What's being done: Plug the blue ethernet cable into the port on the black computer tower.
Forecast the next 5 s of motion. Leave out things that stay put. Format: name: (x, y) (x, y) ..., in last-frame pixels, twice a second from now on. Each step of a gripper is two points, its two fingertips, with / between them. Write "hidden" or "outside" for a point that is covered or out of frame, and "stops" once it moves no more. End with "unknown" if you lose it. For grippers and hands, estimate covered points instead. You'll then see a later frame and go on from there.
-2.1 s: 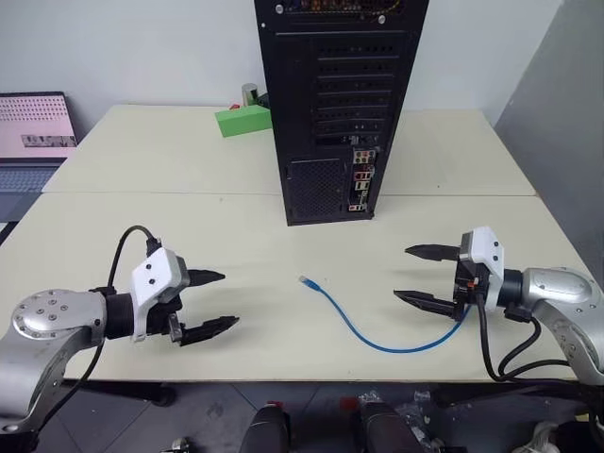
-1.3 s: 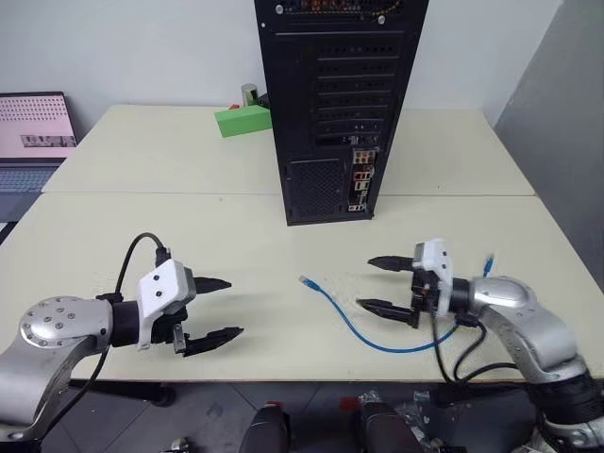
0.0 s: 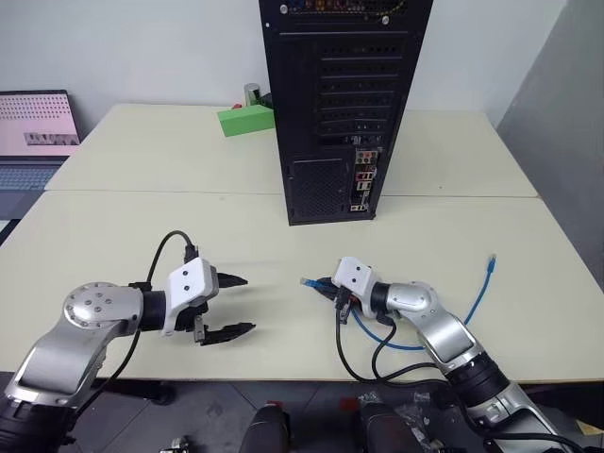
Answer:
blue ethernet cable: (412, 348) (409, 342) (408, 346) (408, 346) (408, 345) (408, 346) (408, 339) (407, 335) (408, 329) (415, 308) (408, 291)
left gripper: (248, 282)/(256, 326) (279, 268)/(284, 310) (294, 278)/(295, 309) (295, 288)/(296, 298) (294, 287)/(295, 296) (301, 280)/(294, 293) (300, 268)/(293, 282) (299, 263)/(292, 279) (292, 252)/(294, 276) (277, 226)/(301, 260) (288, 204)/(319, 233)
right gripper: (315, 280)/(312, 286) (306, 281)/(304, 288) (303, 287)/(301, 294) (303, 287)/(302, 295) (339, 274)/(338, 306) (324, 269)/(315, 300) (306, 273)/(295, 295) (303, 272)/(298, 280) (312, 260)/(307, 267) (353, 212)/(349, 219) (364, 187)/(360, 193)

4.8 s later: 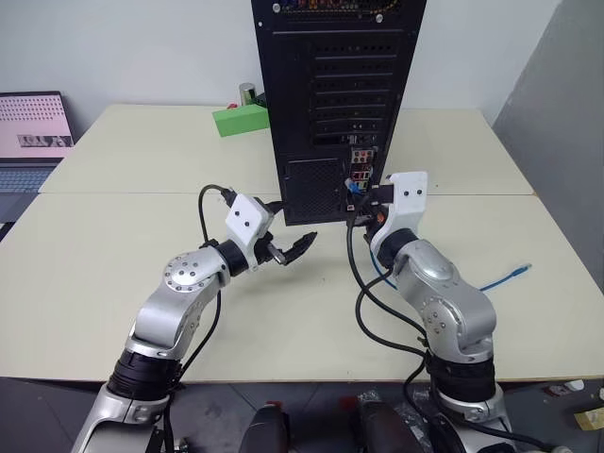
blue ethernet cable: (408, 291) (408, 293) (405, 288) (404, 288) (403, 287) (401, 286) (400, 287) (401, 289) (398, 285) (395, 281) (392, 279)
right gripper: (360, 190)/(356, 195) (370, 184)/(366, 190) (364, 181)/(360, 187) (363, 179)/(360, 185) (362, 179)/(358, 184) (360, 178)/(356, 184) (360, 178)/(357, 184) (362, 180)/(359, 186) (359, 177)/(355, 183) (355, 174)/(351, 180) (354, 172)/(348, 179)

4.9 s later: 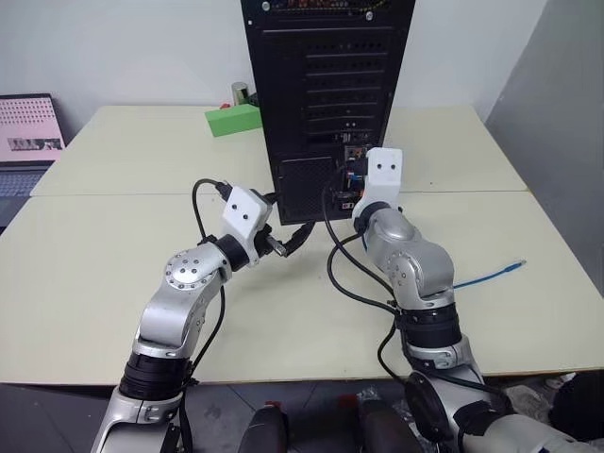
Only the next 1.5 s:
left gripper: (282, 194)/(315, 222) (282, 194)/(316, 221) (275, 201)/(303, 229) (269, 205)/(293, 236)
right gripper: (353, 174)/(349, 179) (359, 166)/(345, 179) (388, 178)/(365, 202) (410, 181)/(381, 213)

